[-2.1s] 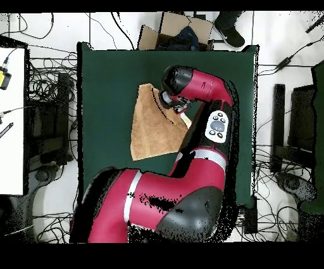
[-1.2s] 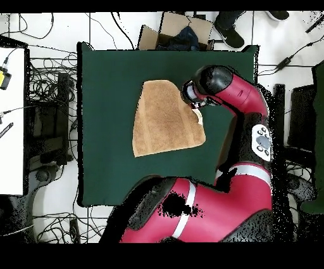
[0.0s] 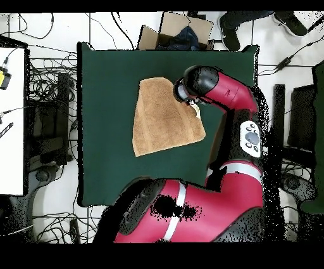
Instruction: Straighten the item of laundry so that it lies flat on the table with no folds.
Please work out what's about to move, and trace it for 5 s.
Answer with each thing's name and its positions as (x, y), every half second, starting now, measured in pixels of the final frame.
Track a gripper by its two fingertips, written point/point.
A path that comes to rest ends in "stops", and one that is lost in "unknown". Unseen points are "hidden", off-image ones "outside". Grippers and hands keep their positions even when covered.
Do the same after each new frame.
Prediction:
tan towel: (168, 117) (169, 116) (175, 112) (183, 109) (187, 106) (190, 105) (191, 103) (192, 97) stops
gripper: (185, 94)/(186, 95) (186, 95)/(186, 96) (193, 94)/(194, 95) (204, 91)/(205, 92) (208, 88)/(209, 89) (211, 88)/(212, 89) (210, 86)/(213, 89) (208, 83)/(215, 91) (208, 84)/(215, 91) (210, 89)/(217, 98) (199, 98)/(205, 107)

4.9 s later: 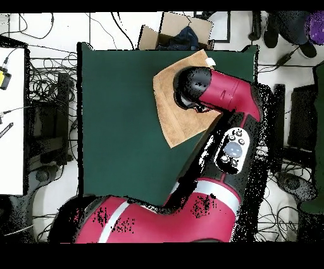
tan towel: (192, 97) (192, 97) (192, 97) (192, 97) (192, 97) (192, 97) (192, 97) (198, 95) (210, 89) (218, 87) (219, 87)
gripper: (201, 98)/(206, 107) (187, 97)/(191, 107) (188, 87)/(192, 96) (191, 84)/(195, 93) (188, 89)/(192, 97) (188, 88)/(192, 97) (188, 88)/(193, 96) (192, 86)/(197, 94) (209, 80)/(214, 88) (222, 77)/(227, 84) (220, 79)/(225, 86)

